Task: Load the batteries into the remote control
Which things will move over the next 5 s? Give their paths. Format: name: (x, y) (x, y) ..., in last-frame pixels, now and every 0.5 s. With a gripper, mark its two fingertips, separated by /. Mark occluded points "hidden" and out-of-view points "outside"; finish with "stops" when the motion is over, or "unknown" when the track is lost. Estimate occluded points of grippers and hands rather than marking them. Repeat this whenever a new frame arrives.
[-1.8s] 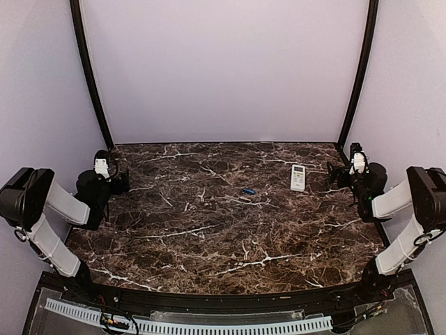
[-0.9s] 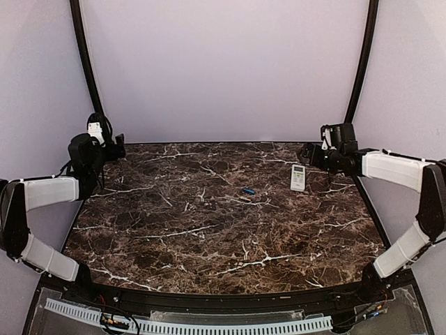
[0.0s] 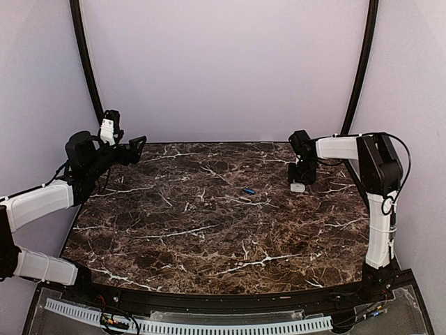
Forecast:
white remote control: (298, 179) (247, 189) (195, 210) (193, 217) (192, 217) (191, 210) (191, 205) (190, 206) (189, 204) (189, 204) (188, 193)
white battery cover: hidden hidden hidden hidden hidden hidden (207, 199) (206, 200) (205, 197) (204, 197) (206, 185)
robot's left gripper: (124, 132)/(146, 138) (164, 156)/(174, 186) (181, 192)/(181, 218) (182, 201)/(181, 217) (180, 213)/(179, 217) (181, 205)/(182, 210) (180, 208)/(180, 212) (180, 210)/(180, 214) (178, 207)/(178, 212) (179, 208)/(179, 213) (180, 196)/(181, 221)
robot's right gripper: (290, 182)/(302, 183) (245, 194)/(254, 194) (196, 215)/(204, 213) (191, 223)/(199, 220) (192, 216)/(199, 212) (203, 197)/(207, 178) (198, 203)/(199, 194) (197, 204)/(197, 200) (199, 210)/(200, 201) (200, 211)/(201, 203) (199, 203)/(199, 201)

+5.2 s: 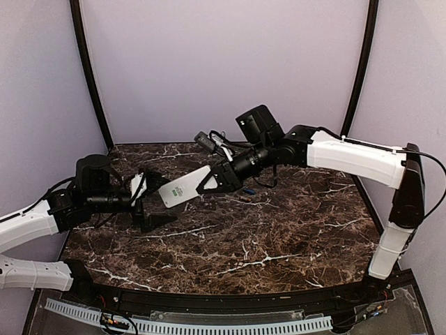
white remote control: (188, 186) (185, 189) (181, 188) (181, 195) (180, 202) stops
white battery cover: (207, 178) (203, 181) (199, 181) (199, 190) (199, 199) (199, 197) (200, 198) stops
robot's left gripper: (171, 183)/(177, 218) (169, 174)/(179, 209) (174, 183)/(179, 202) (174, 190)/(178, 210) (173, 196)/(176, 216) stops
robot's right gripper: (199, 191)/(200, 189) (193, 194)/(194, 194) (189, 193)/(191, 194) (191, 196)/(198, 196) (197, 202)/(199, 202) (199, 204)/(205, 204) (192, 201)/(198, 201) (200, 199)/(204, 198) (211, 193)/(214, 194) (208, 196)/(211, 197) (208, 201)/(209, 201)

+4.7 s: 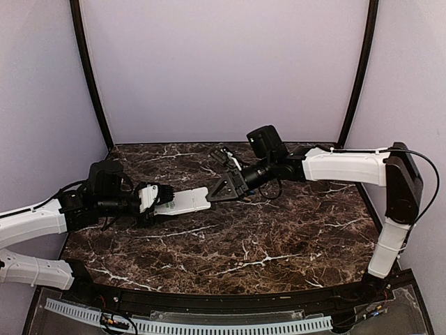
robot's right gripper: (207, 199)/(209, 200) (208, 202)/(209, 202) (208, 202)/(209, 203) (207, 201)/(208, 202) (208, 203)/(209, 203) (208, 203)/(212, 205) (191, 200)/(201, 201) (199, 205)/(202, 206) (209, 203)/(211, 203) (215, 197)/(218, 199) (209, 198)/(211, 200)

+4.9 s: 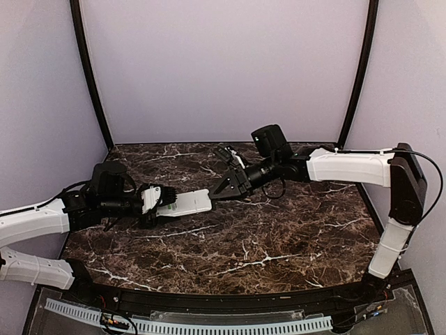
white battery cover: (203, 200) (203, 203) (203, 205) (203, 207) (203, 206) (202, 206) (201, 206) (202, 206) (204, 202) (227, 188) (276, 185)
robot's right gripper: (210, 197)/(212, 199) (209, 200)/(210, 201) (210, 202)/(211, 203) (210, 202)/(214, 204) (208, 204)/(212, 206) (207, 205)/(209, 206) (201, 208)/(203, 209) (201, 209)/(202, 210) (202, 207)/(203, 208) (212, 195)/(213, 196) (283, 188)/(285, 187)

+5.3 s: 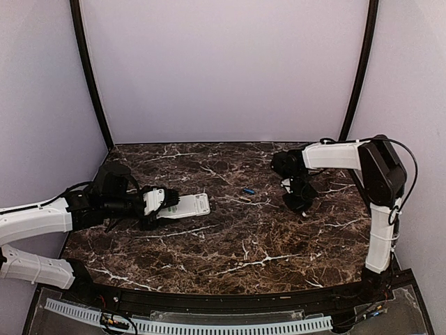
white remote control: (183, 207) (183, 207) (191, 227) (197, 239) (203, 242) (212, 245) (221, 247) (224, 245) (226, 247) stops
robot's left gripper: (176, 200)/(179, 220) (176, 200)/(179, 220) (185, 222)/(185, 239) (191, 233)/(190, 249) (194, 239)/(193, 253) (205, 240)/(207, 255) (207, 247)/(216, 260) (210, 248)/(219, 259) (210, 248)/(227, 266) (207, 249)/(222, 267) (215, 247)/(227, 265)
robot's right gripper: (300, 213)/(302, 211) (299, 219)/(307, 214) (274, 205)/(286, 201) (265, 224)/(277, 221) (260, 233)/(272, 230) (257, 232)/(269, 230) (248, 220)/(261, 219) (253, 205)/(264, 203) (256, 218)/(267, 216) (254, 206)/(265, 203) (256, 213)/(266, 209)

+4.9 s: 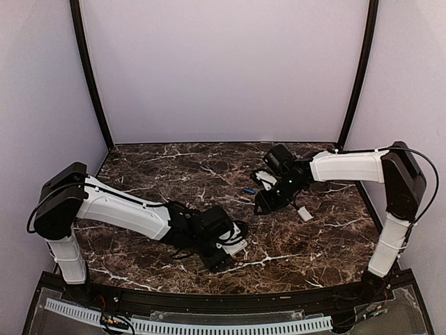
copper and silver battery: (245, 199) (245, 199) (245, 199) (245, 199) (245, 199) (245, 200) (246, 200) (235, 173) (242, 163) (251, 188) (273, 234)
robot's left gripper: (215, 247)/(227, 265) (210, 247)/(220, 268) (198, 239)/(209, 261) (192, 241)/(202, 264) (189, 224)/(202, 245) (186, 227)/(198, 249) (186, 219)/(199, 241) (185, 202)/(196, 227) (187, 199)/(196, 227) (191, 210)/(203, 235) (209, 236)/(210, 267)
robot's right gripper: (255, 213)/(266, 208) (257, 216)/(268, 211) (255, 216)/(266, 211) (250, 208)/(260, 203) (243, 203)/(251, 197) (245, 202)/(247, 200) (248, 205)/(249, 204) (238, 176)/(238, 175) (241, 164)/(241, 163) (254, 195)/(255, 195) (276, 243)/(277, 243)

